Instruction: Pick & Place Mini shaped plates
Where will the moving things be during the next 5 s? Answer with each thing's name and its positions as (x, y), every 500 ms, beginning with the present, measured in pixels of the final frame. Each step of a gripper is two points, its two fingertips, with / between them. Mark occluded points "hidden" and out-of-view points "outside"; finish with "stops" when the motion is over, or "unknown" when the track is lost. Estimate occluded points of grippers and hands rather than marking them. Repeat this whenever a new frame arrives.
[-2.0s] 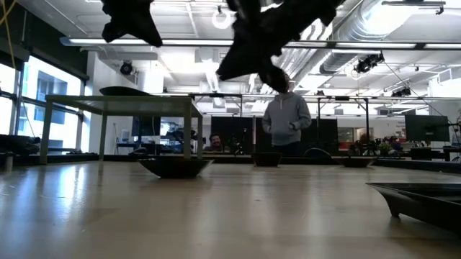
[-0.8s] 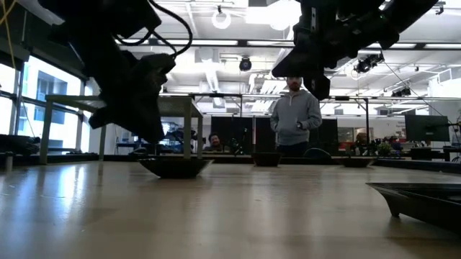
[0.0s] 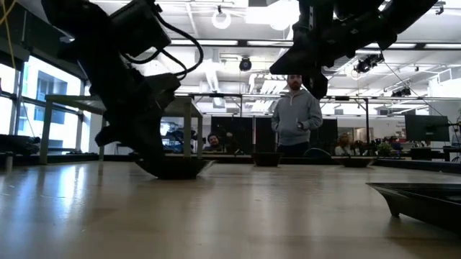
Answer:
shallow black oval plate: (174, 168) (174, 100) (161, 61) (148, 63) (136, 72) (128, 76) (124, 80) (120, 89) stops
robot's left gripper: (163, 163)/(163, 162) (170, 99)/(170, 99) (159, 58)/(159, 58) (143, 61)/(143, 61) (136, 67)/(136, 67) (129, 74)/(129, 74) (121, 79)/(121, 79) (120, 85)/(121, 84) (120, 79)/(120, 77) (146, 53)/(146, 53) (164, 52)/(164, 52)

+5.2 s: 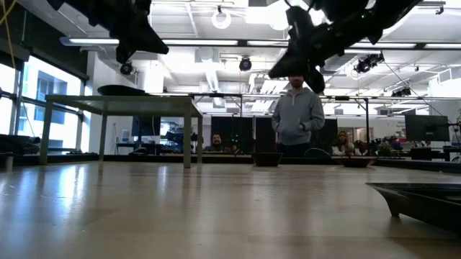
deep black angular dish: (267, 159) (267, 159) (267, 159) (267, 159) (267, 156) (270, 139) (259, 115) (214, 134) (180, 154) (177, 159) (175, 163)
robot's left gripper: (168, 52)/(168, 52) (168, 50)/(168, 50) (168, 50)/(168, 50) (168, 50)/(168, 50) (168, 51)/(168, 51) (168, 51)/(168, 51) (166, 53)/(166, 53) (166, 53)/(166, 53) (161, 57)/(161, 57) (160, 59)/(160, 59) (162, 73)/(162, 73)
robot's right gripper: (268, 76)/(268, 76) (294, 113)/(295, 114) (285, 142)/(290, 145) (278, 151)/(283, 153) (277, 159)/(279, 159) (280, 142)/(281, 142) (278, 110)/(278, 110) (233, 139)/(233, 139) (197, 148)/(198, 148) (204, 123)/(209, 127) (232, 88)/(232, 89)

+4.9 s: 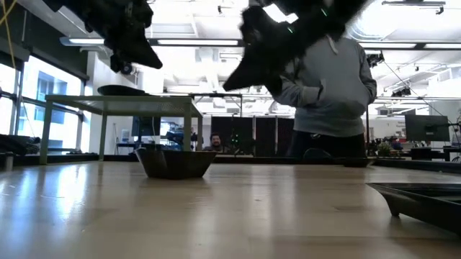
deep black angular dish: (175, 163) (175, 163) (175, 163) (174, 163) (171, 142) (166, 89) (159, 60) (148, 66) (144, 74) (140, 84) (138, 90)
robot's left gripper: (161, 67)/(161, 67) (158, 106)/(159, 105) (160, 136)/(165, 130) (156, 157)/(162, 152) (168, 145)/(169, 144) (178, 64)/(178, 64) (143, 57)/(143, 57) (135, 62)/(135, 62) (135, 68)/(135, 68) (129, 75)/(129, 75) (130, 85)/(130, 85)
robot's right gripper: (224, 88)/(224, 88) (271, 98)/(271, 98) (276, 103)/(276, 103) stops

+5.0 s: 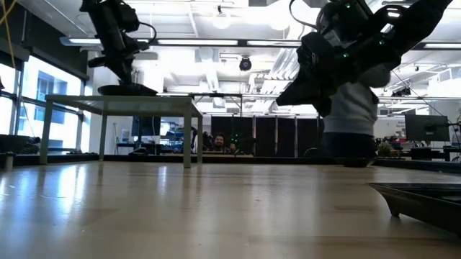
robot's left gripper: (130, 85)/(130, 85) (128, 85)/(133, 83) (130, 84)/(131, 84) (132, 86)/(133, 86) (133, 84)/(135, 84) (138, 85)/(142, 82) (142, 92)/(142, 92) (141, 96)/(141, 96) (143, 102)/(143, 102) (140, 102)/(140, 102) (151, 79)/(151, 79)
robot's right gripper: (276, 103)/(276, 103) (276, 103)/(276, 103) (276, 102)/(276, 103) (276, 103)/(276, 104) (275, 103)/(276, 103) (275, 103)/(276, 103) (275, 103)/(276, 103) (275, 103)/(276, 103) (275, 103)/(276, 103) (275, 103)/(276, 103) (288, 85)/(288, 85)

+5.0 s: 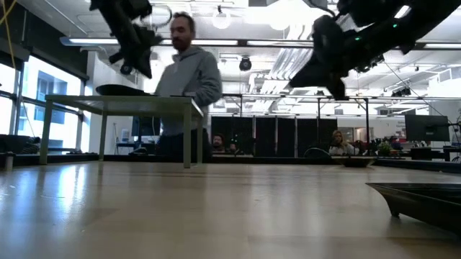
black rectangular footed plate: (435, 207) (435, 207) (435, 207) (435, 207) (433, 209) (358, 153) (224, 125) (207, 143) (190, 161) (184, 168) (184, 168)
robot's left gripper: (151, 79)/(151, 79) (178, 46)/(178, 46) (169, 45)/(169, 45) (166, 48)/(166, 48) (164, 49)/(164, 49) (164, 49)/(164, 49) (164, 48)/(164, 48) (164, 50)/(164, 50) (158, 59)/(158, 59) (159, 74)/(159, 74) (170, 107)/(170, 107)
robot's right gripper: (288, 85)/(288, 85) (330, 75)/(329, 76) (451, 82)/(435, 102) (453, 171)/(418, 180) (434, 188)/(433, 188) (354, 123)/(354, 123) (249, 111)/(249, 111) (209, 130)/(209, 130) (203, 149)/(206, 153) (211, 98)/(212, 100) (256, 81)/(256, 81)

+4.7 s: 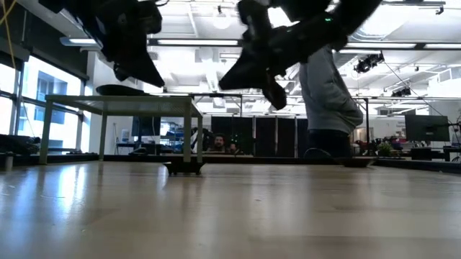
black rectangular footed plate: (184, 168) (184, 168) (184, 168) (185, 168) (185, 168) (225, 112) (217, 53) (198, 74) (182, 92) stops
robot's left gripper: (163, 85)/(163, 85) (182, 117)/(182, 117) (186, 149)/(185, 149) (184, 163)/(183, 165) (185, 163)/(185, 163) (222, 96)/(222, 96) (216, 43)/(216, 43) (188, 68)/(188, 68) (185, 84)/(185, 84) (183, 85)/(184, 86) (202, 61)/(202, 60)
robot's right gripper: (219, 86)/(219, 87) (276, 76)/(276, 77) (290, 68)/(290, 69) stops

